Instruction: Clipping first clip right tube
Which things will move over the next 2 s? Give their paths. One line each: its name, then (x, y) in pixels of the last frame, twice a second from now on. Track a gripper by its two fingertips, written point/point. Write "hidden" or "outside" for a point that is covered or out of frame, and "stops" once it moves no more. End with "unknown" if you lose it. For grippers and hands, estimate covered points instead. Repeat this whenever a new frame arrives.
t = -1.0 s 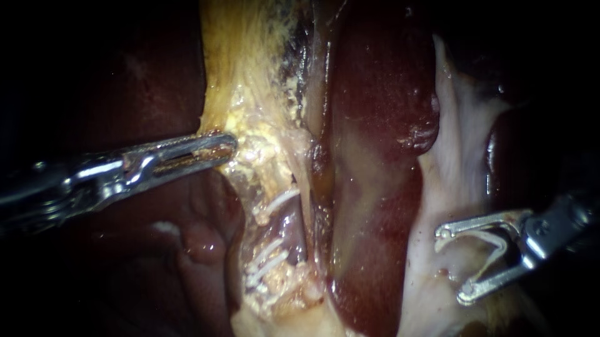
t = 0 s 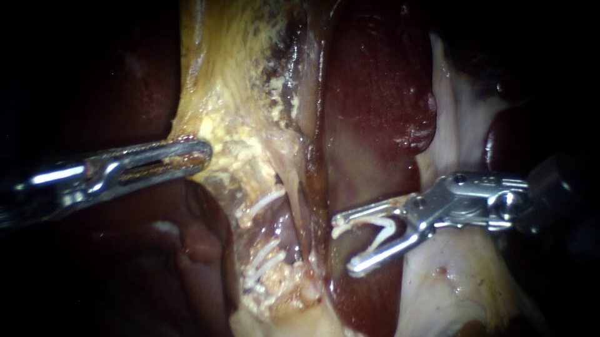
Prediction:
white surgical clip: (368, 238) (336, 233) (324, 230) (313, 259) (296, 281)
left gripper: (208, 148)/(209, 159) (202, 148)/(203, 159) (201, 151)/(202, 162) (198, 149)/(199, 160) (190, 141)/(191, 153)
right gripper: (335, 221)/(352, 271) (306, 216)/(316, 263) (298, 213)/(308, 257) (280, 249)/(304, 291) (262, 272)/(289, 314)

